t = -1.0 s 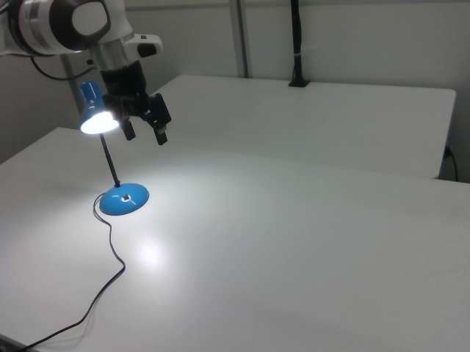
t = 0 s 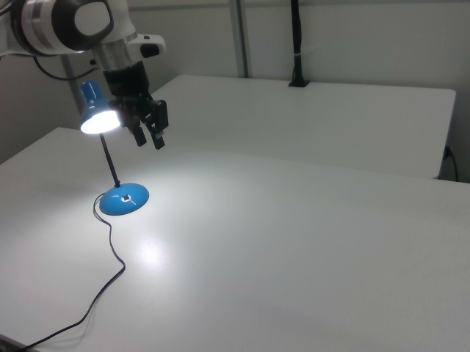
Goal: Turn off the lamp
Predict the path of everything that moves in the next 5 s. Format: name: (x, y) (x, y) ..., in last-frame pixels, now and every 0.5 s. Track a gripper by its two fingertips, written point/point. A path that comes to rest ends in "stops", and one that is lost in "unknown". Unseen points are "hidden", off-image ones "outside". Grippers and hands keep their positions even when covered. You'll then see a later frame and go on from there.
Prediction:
gripper: (161, 147)/(144, 145) (152, 147)/(152, 147) (144, 157)/(143, 157) (130, 173)/(130, 173) (129, 187)/(129, 187) (130, 193)/(129, 193) (126, 193)/(125, 193) (126, 195)/(126, 195) (127, 197)/(127, 197) (132, 203)/(132, 203) (144, 200)/(144, 200)

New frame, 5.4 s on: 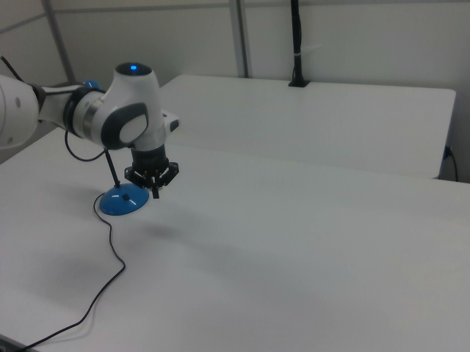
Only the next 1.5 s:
gripper: (157, 197)/(157, 197) (158, 182)/(158, 182) (154, 160)/(154, 160) (150, 146)/(141, 145)

